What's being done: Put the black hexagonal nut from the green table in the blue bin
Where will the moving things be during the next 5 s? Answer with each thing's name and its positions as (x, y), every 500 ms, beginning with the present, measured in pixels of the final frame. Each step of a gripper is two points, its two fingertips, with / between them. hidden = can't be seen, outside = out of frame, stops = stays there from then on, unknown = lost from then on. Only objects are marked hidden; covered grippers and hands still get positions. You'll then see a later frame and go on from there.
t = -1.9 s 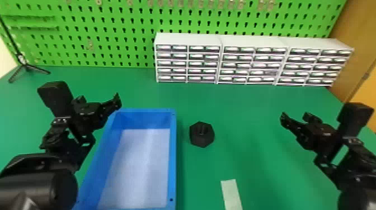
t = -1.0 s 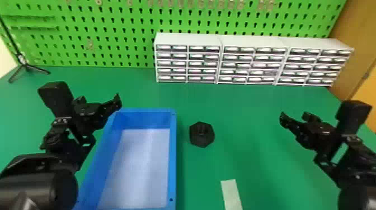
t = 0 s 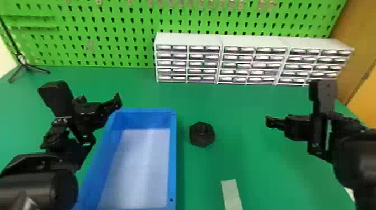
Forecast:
robot's right gripper: (267, 118)/(287, 117) (263, 123)/(283, 121) (260, 125)/(281, 123) (245, 124)/(264, 120) (228, 126)/(247, 121) (224, 127)/(242, 121) (223, 127)/(241, 122) (224, 127)/(242, 122) (224, 128)/(242, 122) (224, 126)/(241, 121) (216, 119)/(232, 114)

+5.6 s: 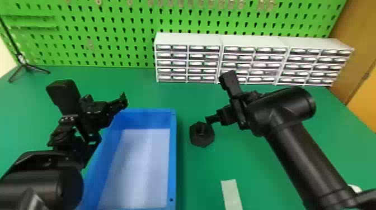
robot's right gripper: (206, 120)/(220, 113) (202, 121)/(215, 114) (199, 125)/(213, 118) (201, 126)/(215, 119) (202, 127)/(216, 120) (204, 129)/(217, 122) (204, 134)/(218, 127) (205, 136)/(219, 129) (207, 136)/(216, 130) (208, 135)/(214, 132) (207, 133)/(213, 129)

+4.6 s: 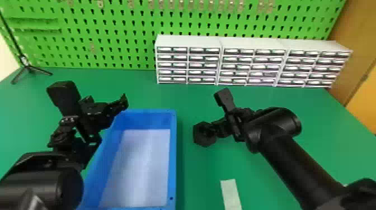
black hexagonal nut: (205, 134) (206, 133) (210, 120) (223, 93) (213, 79) (183, 80) (150, 95) (137, 104) (136, 112) (135, 120) (134, 126)
robot's left gripper: (92, 97)/(123, 95) (91, 97)/(123, 95) (91, 98)/(123, 96) (90, 100)/(121, 97) (89, 100)/(121, 98) (89, 100)/(121, 98) (89, 100)/(121, 97) (89, 98)/(121, 96) (86, 99)/(119, 97) (80, 97)/(113, 95) (78, 96)/(111, 93)
robot's right gripper: (208, 135)/(213, 132) (207, 130)/(213, 126) (212, 113)/(217, 109) (227, 84)/(234, 82) (227, 68)/(234, 66) (187, 70)/(195, 68) (154, 87)/(162, 83) (141, 95)/(149, 91) (135, 100)/(143, 95) (133, 105)/(149, 96) (134, 107)/(152, 96)

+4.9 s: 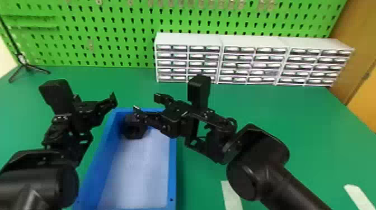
robot's right gripper: (133, 107)/(152, 96) (136, 106)/(154, 96) (151, 105)/(168, 96) (187, 97)/(204, 91) (238, 97)/(256, 95) (273, 111)/(294, 111) (289, 122)/(311, 124) (290, 120)/(311, 122) (287, 117)/(308, 119) (283, 115)/(305, 117) (281, 115)/(303, 116)

